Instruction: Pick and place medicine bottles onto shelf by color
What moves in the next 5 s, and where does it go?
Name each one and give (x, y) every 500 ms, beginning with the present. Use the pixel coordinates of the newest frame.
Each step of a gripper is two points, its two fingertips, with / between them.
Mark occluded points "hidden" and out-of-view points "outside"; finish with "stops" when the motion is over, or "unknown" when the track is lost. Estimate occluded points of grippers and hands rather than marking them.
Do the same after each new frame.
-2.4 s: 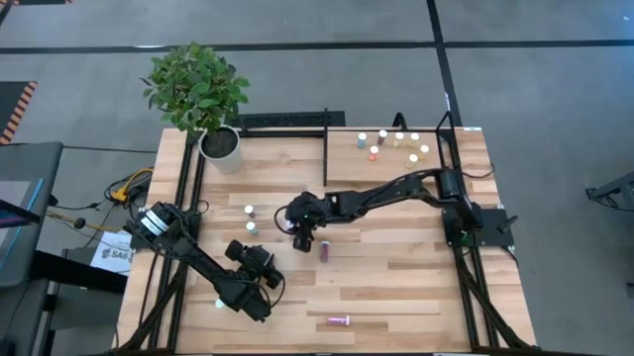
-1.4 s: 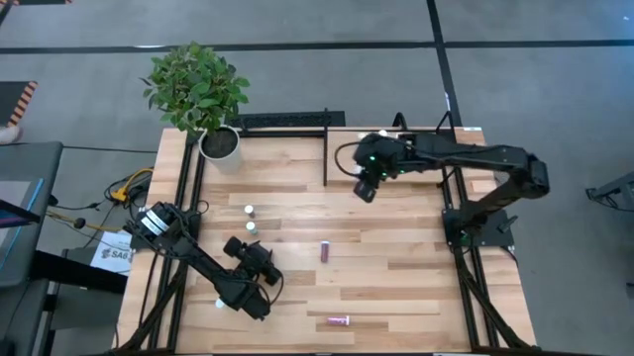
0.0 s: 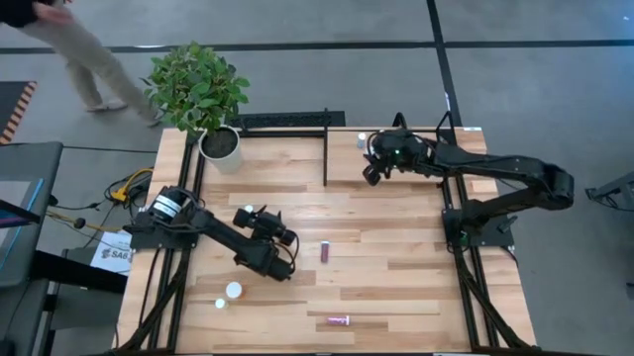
pink medicine bottle with white cap: hidden (343, 167) (341, 165) (341, 161) (345, 153) (347, 150) (347, 150) (348, 149) hidden hidden (349, 148)
robot's right gripper: (363, 156)/(368, 149) (341, 167)/(346, 161) (334, 170)/(339, 164) (336, 161)/(342, 156) (341, 153)/(347, 148) (343, 151)/(349, 146) (341, 152)/(347, 147) (344, 147)/(350, 143) (343, 149)/(351, 143) (348, 137)/(357, 131) (356, 170)/(362, 163)

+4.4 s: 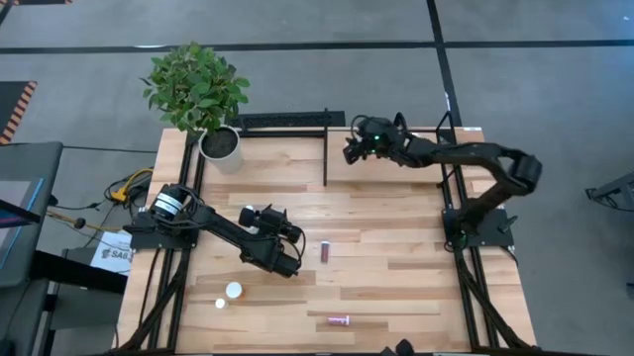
robot's left gripper: (272, 204)/(284, 208) (272, 207)/(284, 212) (300, 229)/(308, 240) (333, 271)/(342, 279) (329, 275)/(339, 281) (285, 272)/(294, 283) (264, 250)/(269, 265) stops
robot's right gripper: (346, 139)/(356, 133) (353, 159)/(360, 153) (369, 224)/(374, 215) (383, 261)/(383, 249) (365, 263)/(370, 255) (334, 253)/(342, 250) (323, 257)/(331, 257) (322, 254)/(331, 253) stops

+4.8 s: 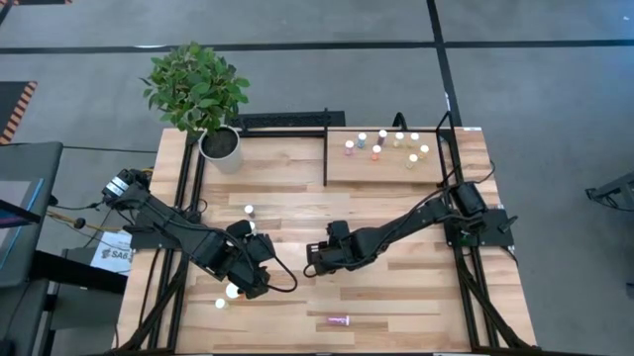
maroon medicine bottle with white cap: hidden hidden hidden (356, 250) (365, 258) (368, 256) (361, 245) (359, 241) (358, 239) (357, 237) (355, 233)
robot's left gripper: (261, 251)/(266, 265) (260, 250)/(264, 265) (266, 251)/(271, 265) (297, 246)/(305, 259) (344, 256)/(349, 271) (350, 248)/(359, 262) (352, 245)/(362, 256) (350, 235)/(361, 245) (349, 231)/(361, 241) (350, 229)/(358, 236) (350, 227)/(357, 233)
robot's right gripper: (321, 249)/(331, 248) (321, 258)/(330, 256) (326, 258)/(332, 254) (347, 249)/(349, 240) (376, 266)/(375, 256) (376, 266)/(375, 255) (366, 255)/(365, 244) (362, 247)/(362, 237) stops

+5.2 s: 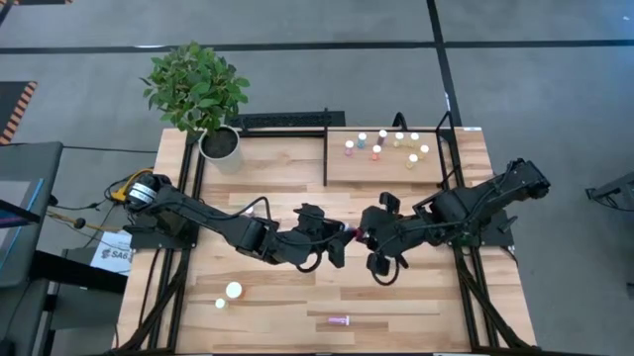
maroon medicine bottle with white cap: (355, 231) (358, 231) (351, 222) (346, 228) (340, 243) (335, 247) (334, 246) (336, 250) (345, 280) (334, 303) (335, 298)
robot's left gripper: (349, 222)/(357, 228) (350, 224)/(359, 232) (335, 217)/(346, 225) (338, 228)/(347, 246) (346, 230)/(352, 250) (348, 234)/(353, 250) (349, 236)/(352, 247) (350, 238)/(352, 246) (361, 285)/(359, 292) (344, 310)/(341, 314) (348, 302)/(345, 307)
robot's right gripper: (357, 239)/(359, 230) (362, 236)/(364, 227) (364, 221)/(366, 212) (351, 241)/(350, 230) (344, 256)/(342, 245) (341, 260)/(338, 248) (341, 261)/(339, 249) (370, 265)/(361, 242) (393, 277)/(381, 254) (368, 299)/(352, 277) (350, 300)/(335, 276)

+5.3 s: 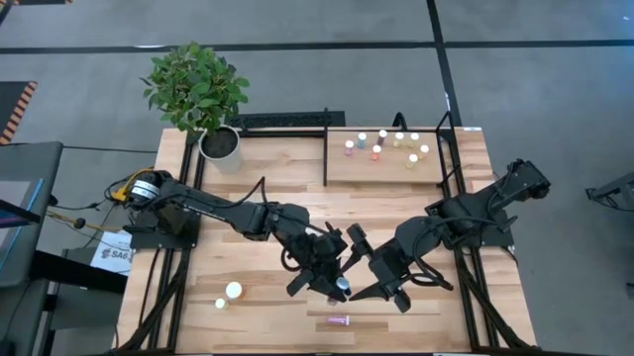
maroon medicine bottle with white cap: (338, 292) (328, 298) (328, 294) (328, 290) (330, 284) (338, 281) (353, 246) (359, 232) stops
robot's left gripper: (349, 296)/(346, 301) (341, 303)/(336, 306) (344, 294)/(340, 297) (338, 298)/(333, 301) (342, 292)/(338, 295) (350, 285)/(347, 289) (367, 252)/(365, 258) (375, 227)/(374, 234) (375, 231)/(374, 239) (375, 231)/(374, 238) (375, 234)/(373, 245)
robot's right gripper: (350, 299)/(335, 276) (350, 300)/(335, 276) (350, 301)/(335, 276) (349, 301)/(334, 276) (344, 293)/(331, 268) (354, 285)/(346, 262) (371, 282)/(368, 261) (363, 259)/(363, 238) (358, 253)/(358, 234) (357, 246)/(357, 239) (356, 248)/(356, 240)

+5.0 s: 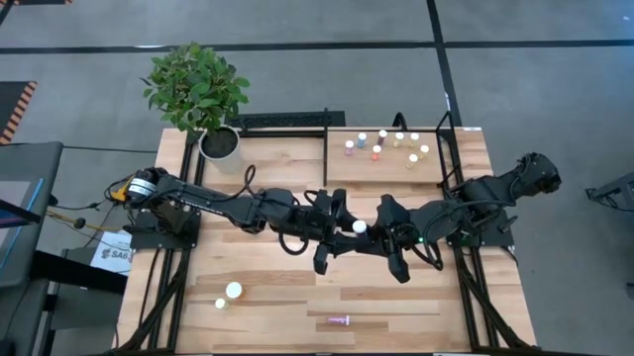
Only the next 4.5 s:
maroon medicine bottle with white cap: (360, 231) (360, 229) (361, 228) (360, 235) (357, 263) (357, 268) (356, 274) (360, 274) (369, 266) (387, 256)
robot's left gripper: (375, 234)/(373, 245) (375, 228)/(373, 245) (375, 225)/(375, 231) (374, 231)/(374, 237) (366, 282)/(363, 286) (362, 292)/(359, 296) (364, 288)/(361, 291) (364, 288)/(360, 291) (368, 283)/(363, 288) (379, 251)/(375, 261)
robot's right gripper: (356, 248)/(356, 240) (356, 246)/(356, 239) (356, 244)/(356, 236) (385, 255)/(382, 238) (387, 275)/(375, 253) (368, 284)/(355, 263) (362, 287)/(349, 265) (360, 283)/(352, 269) (358, 281)/(352, 271) (394, 260)/(390, 249)

